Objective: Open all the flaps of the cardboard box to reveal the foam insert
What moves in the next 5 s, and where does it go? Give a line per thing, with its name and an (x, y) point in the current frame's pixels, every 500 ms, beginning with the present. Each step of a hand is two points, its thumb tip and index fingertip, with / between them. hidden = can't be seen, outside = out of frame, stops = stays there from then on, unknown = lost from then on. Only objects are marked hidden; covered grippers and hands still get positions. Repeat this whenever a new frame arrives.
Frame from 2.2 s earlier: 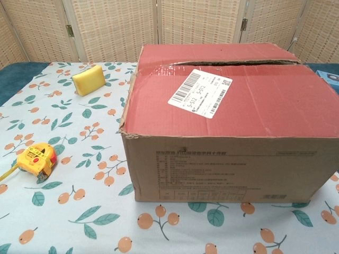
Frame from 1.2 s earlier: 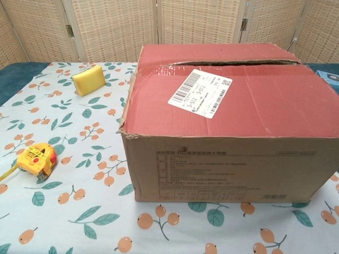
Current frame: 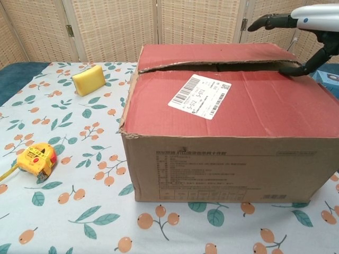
cardboard box with red flaps: (230, 124) (230, 124) (229, 113) (227, 111) (229, 121) (230, 124) stops
right hand: (279, 71)/(248, 30) (272, 60)/(240, 19) (254, 14)/(231, 3) outside outside (283, 19)/(262, 13) (282, 11)/(255, 7) (290, 24)/(257, 19) (297, 37)/(260, 30) (296, 40)/(260, 34) (304, 37)/(263, 31)

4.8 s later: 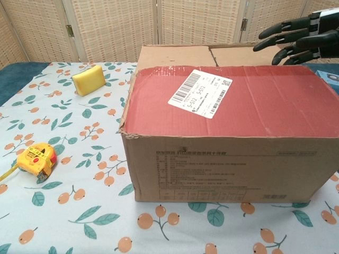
cardboard box with red flaps: (230, 124) (229, 120) (224, 116) (213, 118) (227, 155) (224, 158) (224, 158) (224, 158) (224, 158) (224, 156) (231, 147)
right hand: (297, 44)/(259, 37) (320, 20)/(279, 17) (336, 0)/(298, 0) outside outside (270, 0)/(245, 0) (191, 46)/(168, 36) (188, 74)/(168, 62) (207, 73)/(187, 62) (235, 37)/(212, 28) (272, 0)/(249, 0)

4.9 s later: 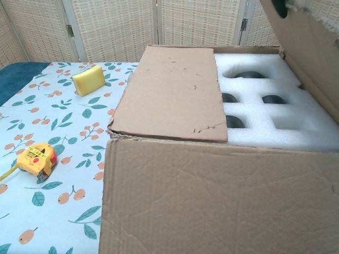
cardboard box with red flaps: (231, 147) (231, 148) (225, 156) (224, 157) (224, 157) (224, 157) (224, 157) (224, 157) (223, 157) (222, 157) (220, 156)
left hand: outside outside outside outside (35, 49)/(77, 18) (144, 61)/(174, 56) (195, 70)/(214, 77) (208, 72)/(219, 82) (205, 74)/(214, 85) (210, 78)/(216, 89) (202, 66)/(210, 74)

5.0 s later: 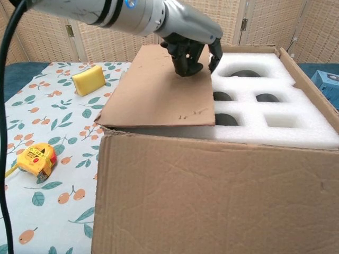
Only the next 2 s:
cardboard box with red flaps: (220, 156) (218, 155) (215, 153) (204, 146) (208, 151)
left hand: (202, 66)/(210, 74) (194, 37)/(200, 46) outside outside outside

